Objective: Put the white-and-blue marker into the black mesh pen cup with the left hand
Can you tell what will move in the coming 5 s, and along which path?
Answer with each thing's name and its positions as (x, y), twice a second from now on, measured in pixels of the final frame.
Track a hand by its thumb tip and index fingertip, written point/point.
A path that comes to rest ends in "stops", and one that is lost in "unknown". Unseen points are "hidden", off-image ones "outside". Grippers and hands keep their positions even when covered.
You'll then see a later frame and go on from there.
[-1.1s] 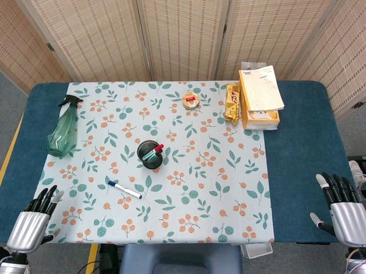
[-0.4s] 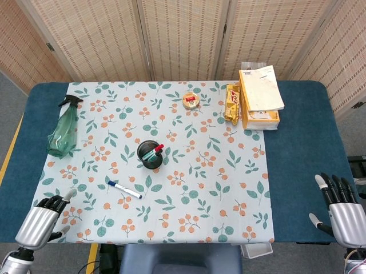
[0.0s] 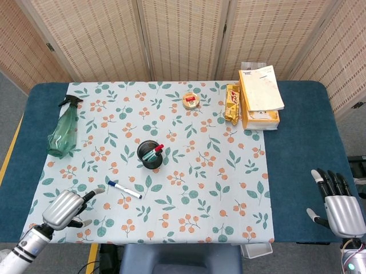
white-and-blue marker: (125, 190) (125, 190) (125, 190) (125, 190) (125, 190) (124, 190) (123, 185) (125, 154) (137, 140) (158, 147) (145, 148)
left robot hand: (90, 221)/(104, 190) (116, 205)/(128, 187) (123, 197)/(131, 187) (123, 195)/(130, 185) (124, 194)/(130, 186) (124, 193)/(129, 187) (122, 190)/(127, 182) (124, 160)/(126, 150) (137, 144)/(137, 135) (160, 151)/(159, 143) (161, 156)/(156, 122)
right robot hand: (308, 210)/(313, 171) (311, 204)/(316, 165) (310, 206)/(314, 167) (311, 206)/(316, 167) (311, 207)/(315, 168) (312, 207)/(317, 168) (312, 208)/(317, 168) (312, 207)/(318, 167) (316, 207)/(323, 167) (322, 207)/(333, 167) (325, 210)/(336, 170)

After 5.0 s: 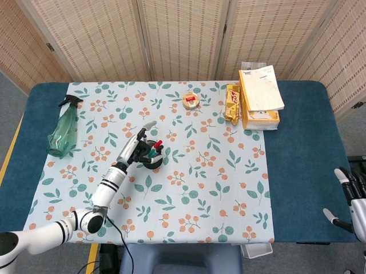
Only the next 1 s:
left robot hand: (161, 156)/(156, 122) (106, 176)/(109, 136) (44, 211)/(41, 173)

